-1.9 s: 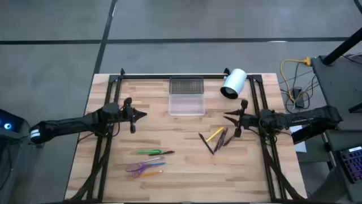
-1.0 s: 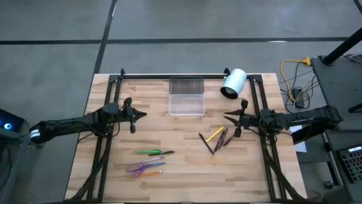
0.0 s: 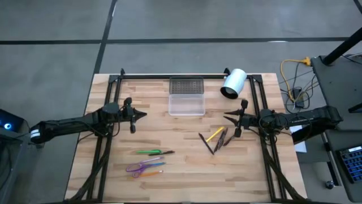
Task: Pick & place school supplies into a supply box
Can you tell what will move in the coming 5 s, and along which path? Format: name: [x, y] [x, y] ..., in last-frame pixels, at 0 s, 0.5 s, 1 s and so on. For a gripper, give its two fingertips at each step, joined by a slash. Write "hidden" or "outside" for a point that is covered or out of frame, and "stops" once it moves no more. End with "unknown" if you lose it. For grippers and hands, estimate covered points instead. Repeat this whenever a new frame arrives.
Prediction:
robot's left gripper: [146, 115]/[146, 115] [146, 115]/[146, 115] [146, 115]/[146, 115] [146, 115]/[146, 115] [146, 115]/[146, 115] [146, 115]/[146, 115] [146, 115]/[146, 115] [147, 114]/[147, 114] [148, 109]/[148, 109] [149, 119]/[149, 119] [155, 122]/[155, 122]

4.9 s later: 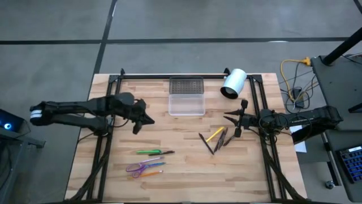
robot's left gripper: [154, 122]/[154, 122] [155, 125]/[155, 125] [155, 134]/[155, 134] [149, 150]/[149, 150] [144, 150]/[144, 150] [145, 151]/[145, 151] [140, 146]/[140, 148] [146, 149]/[146, 154] [146, 151]/[147, 156] [144, 150]/[144, 155] [144, 150]/[144, 151]

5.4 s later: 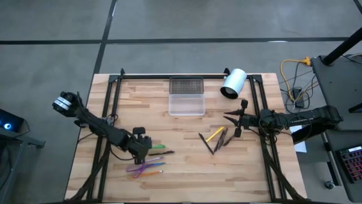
green pen: [153, 147] [166, 130] [180, 120] [188, 110] [190, 102] [186, 102] [182, 104] stops
robot's left gripper: [149, 148]/[149, 148] [161, 130]/[161, 130] [176, 118]/[176, 118] [187, 111]/[187, 111] [184, 102]/[184, 102] [183, 98]/[183, 100] [183, 98]/[183, 100] [184, 105]/[184, 107] [185, 124]/[185, 126] [177, 147]/[177, 150] [170, 149]/[170, 152]

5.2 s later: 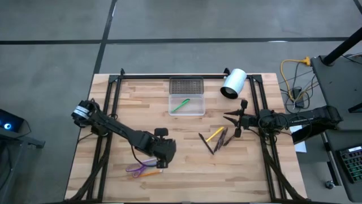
black pen: hidden [162, 153] [162, 153] [164, 152] [165, 150] [170, 140] [176, 128] [181, 118] [182, 111] [182, 104] [184, 107]
robot's left gripper: [171, 148]/[171, 150] [169, 148]/[169, 151] [169, 152]/[169, 155] [171, 152]/[171, 153] [171, 152]/[171, 152] [179, 141]/[179, 141] [185, 130]/[185, 131] [188, 117]/[188, 118] [191, 110]/[191, 110] [189, 104]/[189, 104] [189, 101]/[189, 103]

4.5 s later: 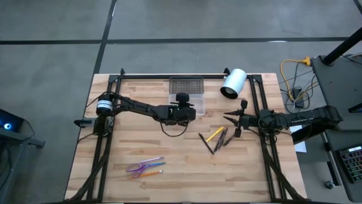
black pen: [182, 104] [184, 107] [185, 109] stops
robot's left gripper: [189, 104]/[189, 104] [189, 101]/[189, 103] [190, 101]/[190, 103] [190, 109]/[190, 111] [185, 115]/[185, 117] [178, 123]/[178, 125] [173, 144]/[173, 147] [166, 153]/[166, 155] [163, 155]/[164, 158] [160, 156]/[161, 159] [160, 156]/[160, 158]

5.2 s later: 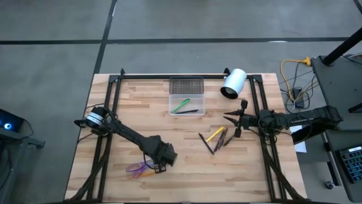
light purple pen: [152, 160] [152, 158] hidden hidden hidden [182, 112] [183, 107] [188, 107] [196, 107] stops
robot's left gripper: [160, 156]/[160, 158] [160, 156]/[160, 156] [169, 147]/[169, 147] [180, 134]/[180, 135] [190, 125]/[190, 126] [189, 113]/[189, 113] [191, 106]/[191, 106] [191, 105]/[191, 106] [191, 104]/[191, 106] [198, 115]/[198, 117] [206, 118]/[206, 120]

